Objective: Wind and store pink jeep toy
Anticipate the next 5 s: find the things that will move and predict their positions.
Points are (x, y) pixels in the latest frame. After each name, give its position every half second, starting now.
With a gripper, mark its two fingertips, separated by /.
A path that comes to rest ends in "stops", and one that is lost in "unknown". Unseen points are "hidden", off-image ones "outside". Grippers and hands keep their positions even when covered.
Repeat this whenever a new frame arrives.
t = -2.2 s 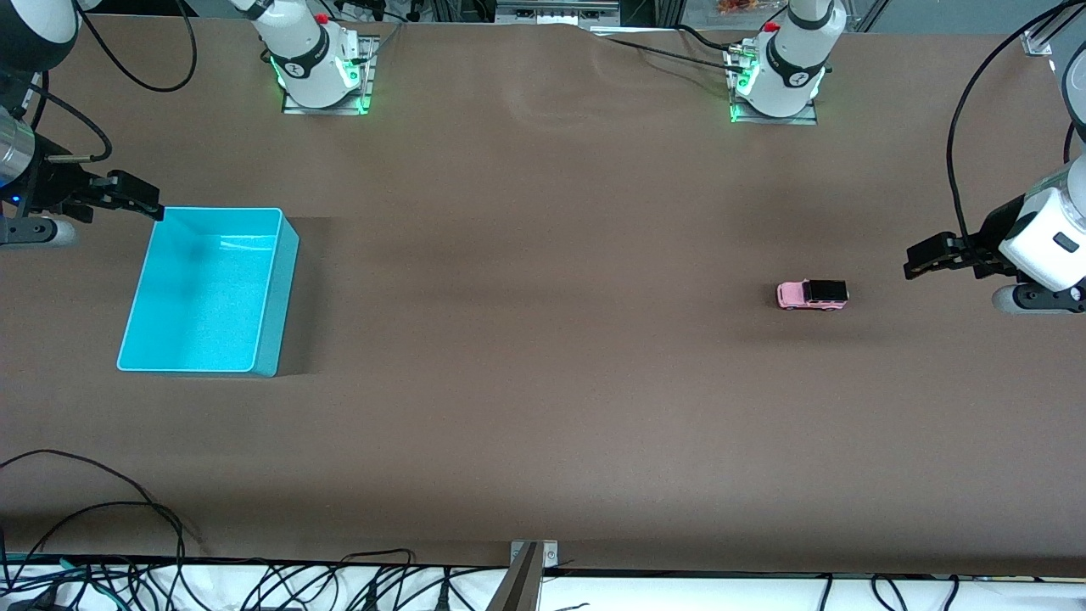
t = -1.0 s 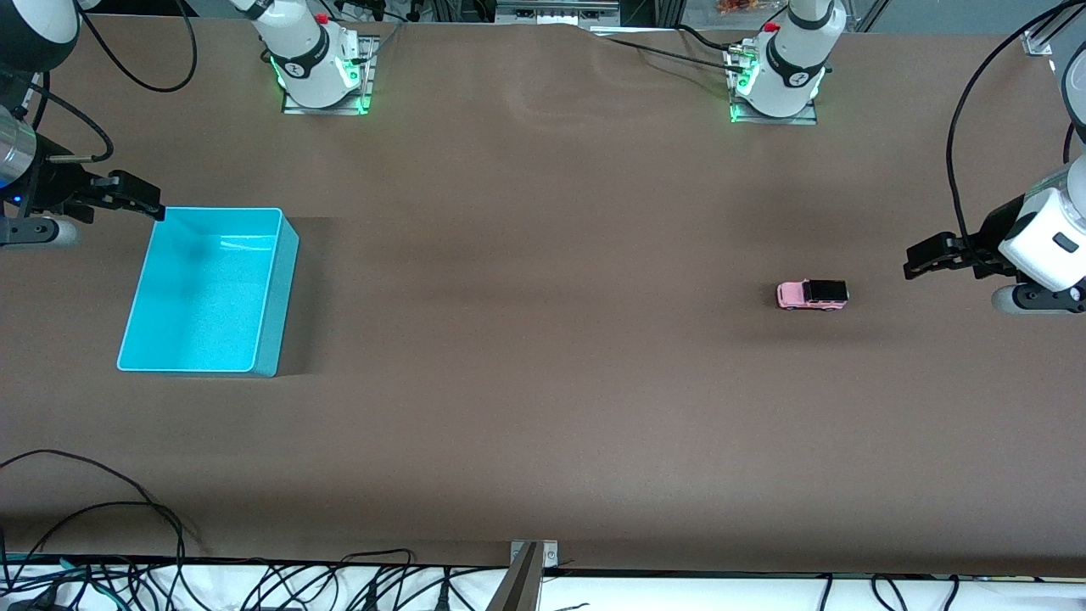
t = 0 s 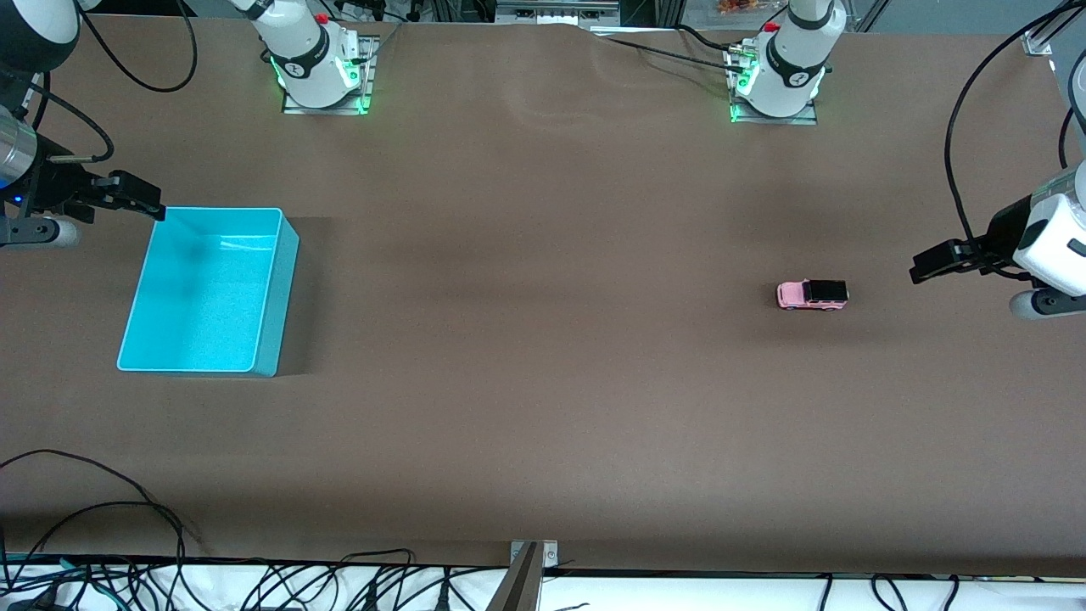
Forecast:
pink toy jeep with black roof: (813, 295) (813, 295) (813, 295) (813, 295) (813, 295) (813, 295) (813, 295) (813, 298) (806, 302) (765, 298) (717, 290)
robot's left gripper: (915, 276)/(977, 268) (902, 294)/(941, 253) (873, 305)/(887, 254) (841, 313)/(841, 266) (829, 310)/(826, 266) (827, 315)/(822, 273) (824, 314)/(820, 277) (821, 308)/(818, 285) (824, 315)/(821, 292) (774, 308)/(771, 285) (720, 298)/(718, 276)

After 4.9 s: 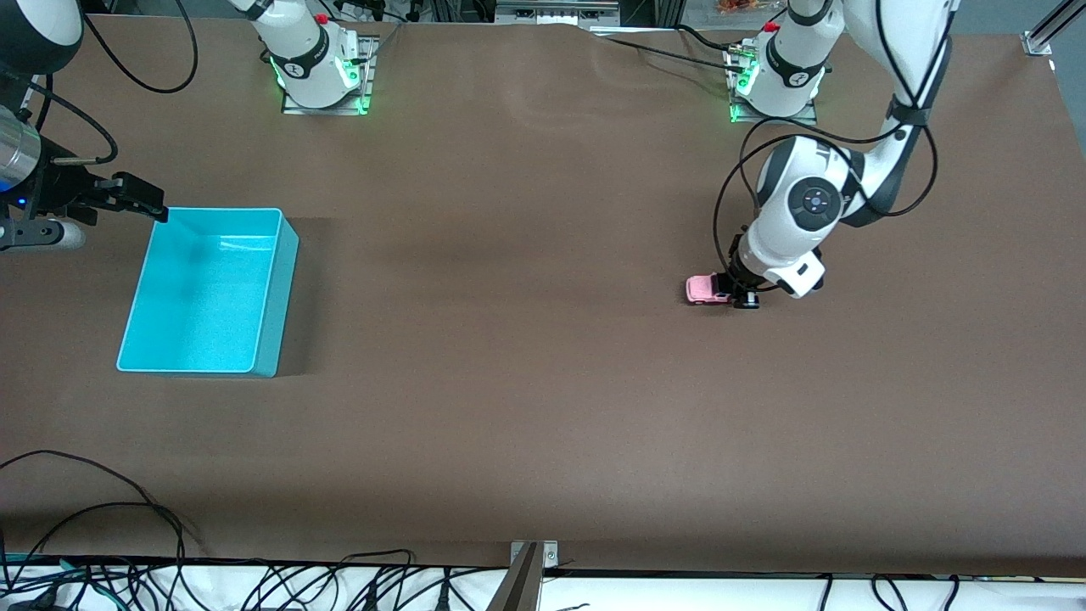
pink toy jeep with black roof: (719, 290) (706, 290) (726, 297) (767, 302) (818, 305) (831, 305) (816, 305) (769, 304) (700, 302) (608, 300) (515, 297)
robot's left gripper: (728, 299)/(726, 277) (713, 299)/(711, 278) (735, 306)/(733, 284) (777, 313)/(774, 291) (828, 317)/(825, 295) (841, 317)/(838, 295) (867, 331)/(860, 287) (903, 331)/(904, 279) (942, 331)/(974, 285) (946, 319)/(1002, 297) (937, 306)/(1000, 301)

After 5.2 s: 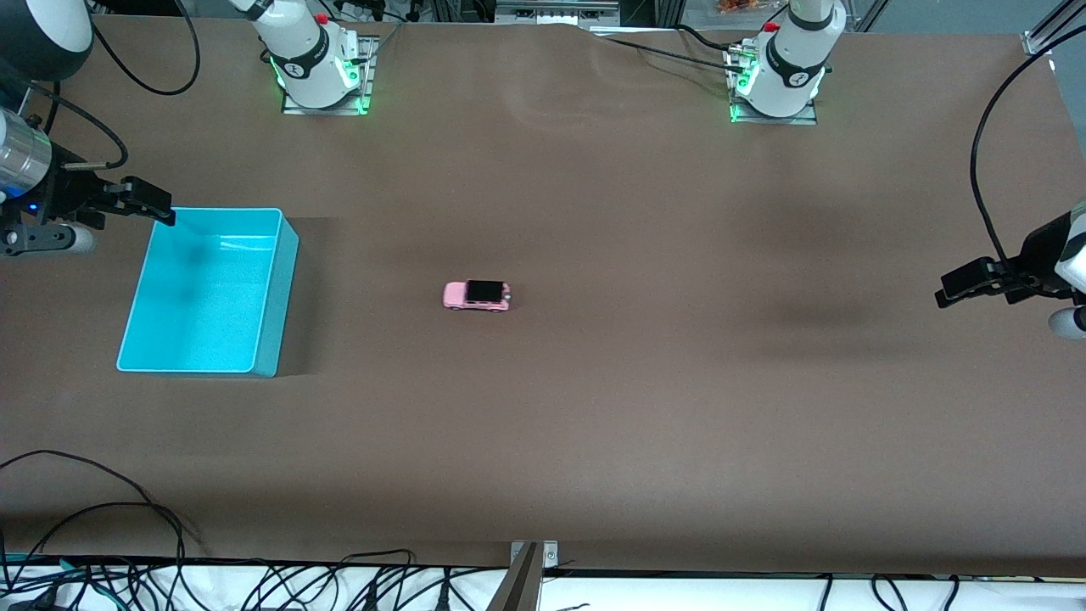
pink toy jeep with black roof: (477, 295) (403, 292) (355, 290) (339, 289) (338, 289) (338, 289) (338, 289) (338, 289) (338, 289) (337, 292) (329, 299)
robot's left gripper: (941, 300)/(1004, 297) (933, 283)/(997, 281) (928, 277)/(991, 275) stops
robot's right gripper: (106, 223)/(170, 219) (110, 227)/(174, 224) (117, 232)/(180, 228) (129, 240)/(189, 237) (190, 265)/(243, 270) (247, 257)/(288, 279) (303, 265)/(322, 303) (326, 263)/(330, 305) (340, 263)/(344, 304) (342, 272)/(344, 303) (334, 290)/(336, 312)

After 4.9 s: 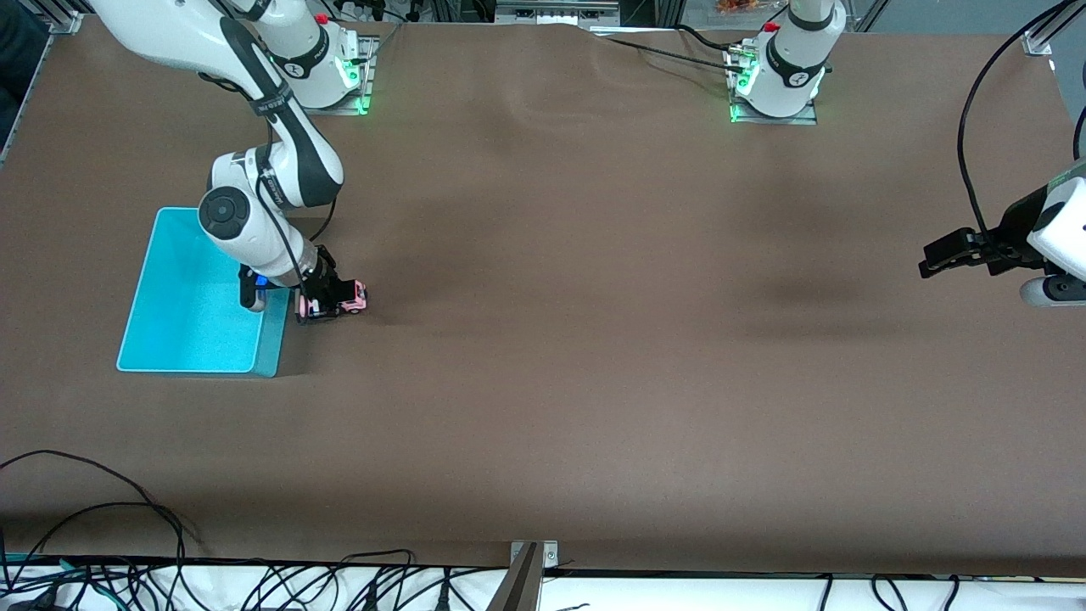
pink toy jeep with black roof: (333, 299) (311, 301) (275, 300) (206, 287) (198, 272) (208, 266) stops
robot's right gripper: (338, 287)/(339, 310) (311, 287)/(316, 311) (274, 285)/(288, 306) (196, 272)/(218, 286) (181, 254)/(204, 264) (202, 252)/(224, 262) (207, 256)/(227, 265) (204, 256)/(224, 266) (182, 249)/(218, 269) (163, 254)/(203, 275) (153, 238)/(202, 257)

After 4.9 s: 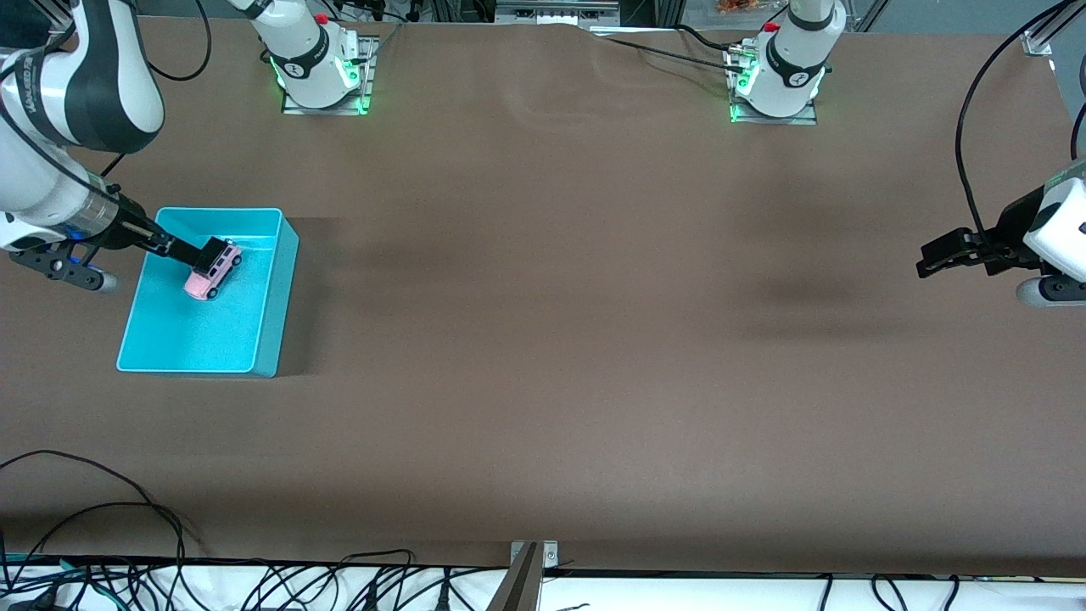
robot's right gripper: (149, 241)/(197, 260) (136, 213)/(190, 231) (136, 197)/(194, 212) (123, 191)/(185, 200) (119, 182)/(183, 188) (114, 184)/(178, 190) (99, 209)/(163, 217) stops

